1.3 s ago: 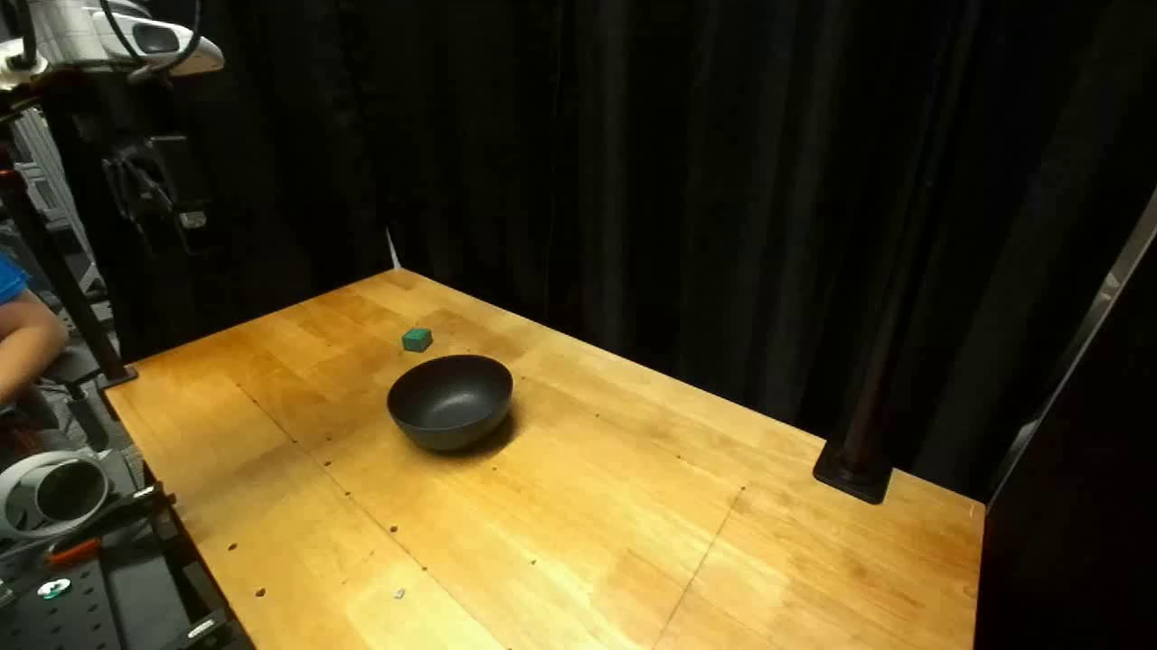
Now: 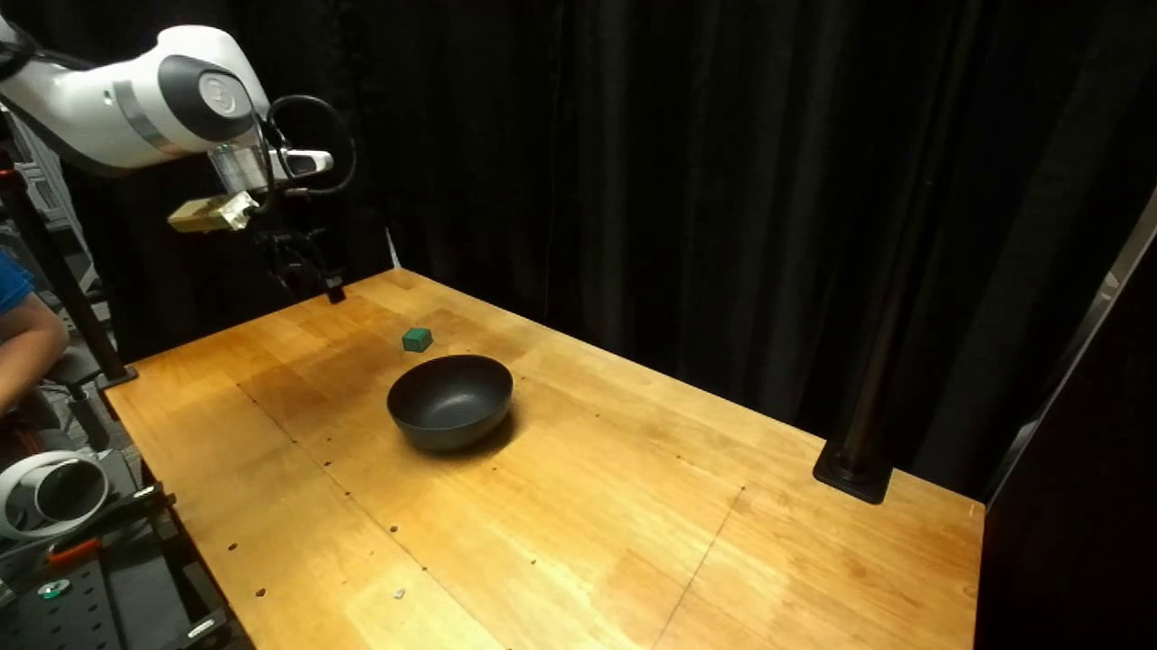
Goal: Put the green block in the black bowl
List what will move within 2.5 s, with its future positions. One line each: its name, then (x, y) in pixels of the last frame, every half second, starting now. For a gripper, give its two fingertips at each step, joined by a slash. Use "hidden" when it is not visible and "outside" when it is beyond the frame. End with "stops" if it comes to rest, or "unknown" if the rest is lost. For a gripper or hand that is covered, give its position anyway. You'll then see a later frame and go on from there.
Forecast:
green block: (416, 339) (416, 339) (416, 339) (415, 338) (413, 327) (412, 316)
gripper: (340, 300)/(305, 300) (402, 328)/(372, 326) (426, 341)/(398, 337) (429, 343)/(411, 340) (422, 342)/(410, 340) (433, 311)/(424, 314)

